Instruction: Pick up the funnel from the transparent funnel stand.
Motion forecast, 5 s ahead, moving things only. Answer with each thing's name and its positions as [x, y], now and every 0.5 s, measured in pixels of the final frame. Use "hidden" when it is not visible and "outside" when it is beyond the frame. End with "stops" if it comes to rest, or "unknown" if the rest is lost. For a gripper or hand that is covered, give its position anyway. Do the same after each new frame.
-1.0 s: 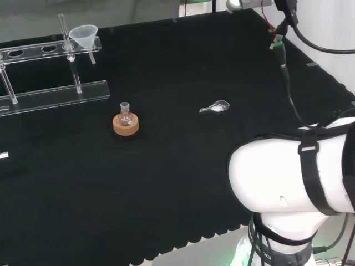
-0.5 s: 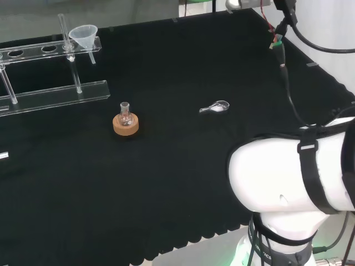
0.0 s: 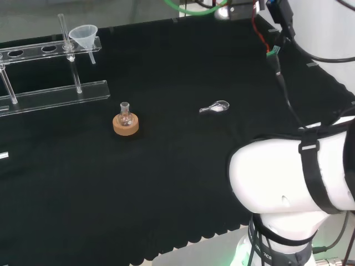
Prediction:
robot's hand: outside outside outside outside outside outside [77, 12] [73, 20] [72, 32] stops

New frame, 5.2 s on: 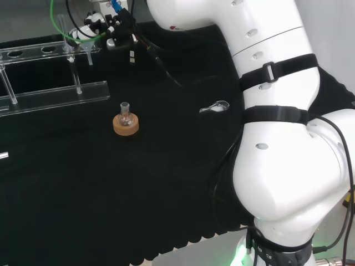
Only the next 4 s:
translucent plastic funnel: [85, 40] [85, 40] [86, 42] [86, 42] [86, 43] [86, 42] [85, 39] [85, 31] [85, 21]
robot's hand: [74, 33] [61, 20] [63, 39] [59, 33] [60, 36] [66, 39] [73, 42] [74, 41] [74, 12]

